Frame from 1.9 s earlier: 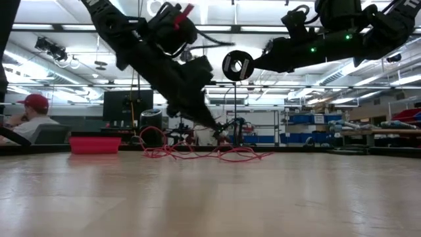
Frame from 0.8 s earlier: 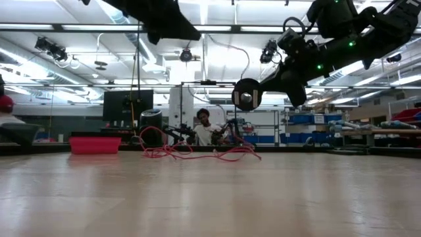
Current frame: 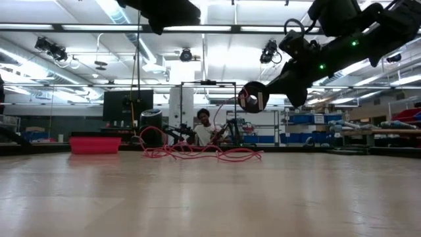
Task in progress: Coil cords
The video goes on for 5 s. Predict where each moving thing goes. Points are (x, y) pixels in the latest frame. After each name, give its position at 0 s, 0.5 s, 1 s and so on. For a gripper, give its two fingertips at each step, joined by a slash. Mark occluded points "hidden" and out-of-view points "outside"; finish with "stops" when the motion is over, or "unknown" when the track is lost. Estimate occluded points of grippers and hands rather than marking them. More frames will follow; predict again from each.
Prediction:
black spool: (253, 97) (242, 83) (237, 71) (236, 67) (235, 67) (233, 62) (231, 53) (232, 39) (228, 28) stops
red cord: (199, 145) (197, 141) (196, 138) (196, 137) (196, 137) (195, 139) (195, 142) (195, 141) stops
robot's left gripper: (199, 22)/(200, 15) (211, 47)/(211, 45) (223, 69)/(223, 67) (226, 68)/(226, 67) (227, 67)/(227, 67) (223, 69)/(223, 69) (223, 55)/(223, 55) (223, 43)/(223, 43) (220, 33)/(220, 33) stops
robot's right gripper: (264, 90)/(264, 90) (253, 78)/(253, 78) (248, 70)/(248, 70) (247, 67)/(247, 67) (245, 68)/(245, 68) (258, 74)/(259, 77) (233, 78)/(234, 81) (219, 61)/(221, 67) (221, 57)/(222, 61) (217, 74)/(218, 77) (202, 86)/(203, 89)

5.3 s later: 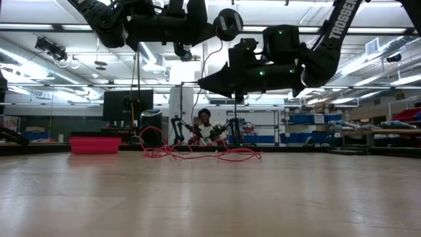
black spool: (228, 25) (229, 28) (223, 43) (214, 67) (204, 84) (205, 88) (212, 83) (222, 59) (214, 65) (209, 69) (212, 62)
red cord: (195, 138) (196, 139) (200, 142) (203, 143) (205, 143) (204, 143) (203, 143) stops
robot's left gripper: (221, 31)/(221, 31) (221, 32)/(221, 32) (215, 47)/(215, 47) (208, 66)/(208, 66) (193, 88)/(193, 88) (194, 88)/(194, 88) (202, 85)/(202, 85) (214, 65)/(214, 65) (208, 68)/(208, 68) (200, 70)/(200, 70) (204, 65)/(204, 65)
robot's right gripper: (199, 83)/(201, 86) (198, 91)/(198, 91) (230, 99)/(230, 99) (256, 97)/(256, 97) (254, 75)/(254, 75) (236, 55)/(236, 55) (210, 56)/(210, 56) (207, 73)/(207, 73) (226, 105)/(226, 105) (241, 110)/(245, 109) (233, 116)/(236, 116)

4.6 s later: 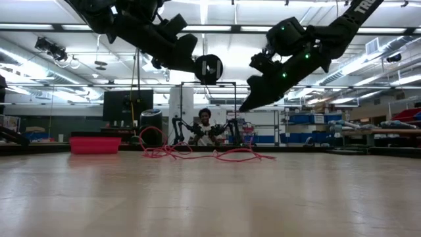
black spool: (209, 69) (212, 61) (215, 55) (214, 63) (209, 77) (202, 92) (205, 92) (213, 82) (218, 75) (219, 72) (219, 80)
robot's left gripper: (200, 71)/(200, 71) (204, 65)/(204, 65) (206, 61)/(206, 61) (206, 62)/(206, 62) (194, 87)/(194, 87) (186, 97)/(186, 97) (199, 99)/(199, 99) (211, 82)/(211, 82) stops
robot's right gripper: (241, 109)/(244, 109) (231, 119)/(233, 120) (222, 117)/(224, 118) (223, 115)/(223, 115) (234, 102)/(234, 102) (229, 79)/(229, 79) (221, 64)/(221, 64) (216, 62)/(216, 62) (210, 79)/(210, 79) (210, 100)/(210, 100) (221, 113)/(221, 113)

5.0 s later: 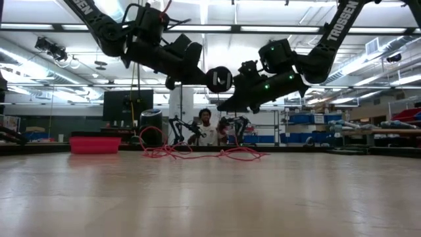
black spool: (219, 80) (214, 88) (211, 94) (215, 86) (218, 79) (220, 72) (219, 74) (217, 80) (211, 95) (208, 99) (217, 72)
robot's left gripper: (212, 79)/(212, 79) (206, 87)/(206, 87) (203, 96)/(203, 96) (208, 88)/(208, 88) (211, 79)/(211, 79) (213, 75)/(213, 75) (211, 79)/(211, 79) (210, 83)/(210, 83) (204, 95)/(204, 95) (198, 102)/(198, 102) (210, 71)/(210, 71)
robot's right gripper: (221, 113)/(221, 113) (225, 114)/(225, 114) (235, 115)/(236, 115) (229, 114)/(230, 116) (222, 120)/(223, 123) (221, 118)/(222, 120) (223, 119)/(223, 119) (224, 117)/(224, 117) (229, 111)/(229, 111) (219, 82)/(219, 82) (204, 71)/(204, 73)

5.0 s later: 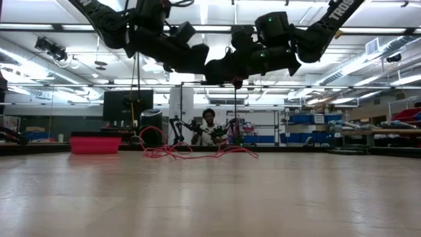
black spool: (217, 72) (220, 45) (215, 44) (207, 45) (206, 52) (207, 54) (209, 53) (210, 53) (220, 53) (224, 45) (224, 46)
red cord: (201, 142) (202, 140) (203, 140) (203, 139) (205, 137) (207, 139) (209, 140) stops
robot's left gripper: (210, 71)/(210, 71) (215, 50)/(215, 50) (211, 47)/(211, 47) (199, 50)/(199, 50) (200, 58)/(200, 58) (200, 60)/(200, 60) (204, 52)/(204, 52) (204, 58)/(204, 58) (213, 57)/(213, 57) (216, 51)/(216, 51) (216, 49)/(216, 49)
robot's right gripper: (204, 71)/(204, 73) (202, 82)/(202, 83) (209, 97)/(210, 97) (215, 109)/(217, 109) (224, 85)/(226, 84) (256, 113)/(257, 112) (260, 124)/(262, 123) (254, 113)/(254, 114) (256, 116)/(258, 117) (272, 123)/(275, 122) (269, 110)/(269, 114)

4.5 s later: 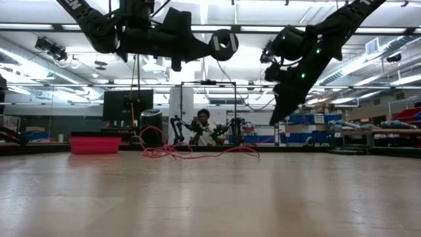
black spool: (224, 45) (224, 46) (224, 46) (224, 47) (225, 46) (225, 41) (226, 38) (226, 47) (213, 83) (207, 99) (207, 100)
red cord: (211, 138) (211, 138) (212, 137) (212, 137) (212, 138) (216, 138) (218, 137) (218, 139) (214, 140) (213, 135) (214, 126)
robot's left gripper: (216, 51)/(216, 51) (216, 49)/(216, 49) (215, 55)/(215, 55) (217, 52)/(217, 52) (217, 55)/(217, 55) (218, 47)/(218, 47) (218, 44)/(218, 44) (218, 48)/(218, 48) (205, 89)/(205, 89) (199, 100)/(199, 100) (198, 101)/(198, 101)
robot's right gripper: (272, 123)/(275, 122) (269, 110)/(269, 114) (247, 74)/(249, 85) (252, 96)/(254, 101) (254, 101)/(255, 104) (259, 113)/(260, 112) (266, 123)/(267, 121) (267, 122)/(267, 122) (278, 118)/(278, 118) (265, 63)/(265, 63) (266, 19)/(266, 19)

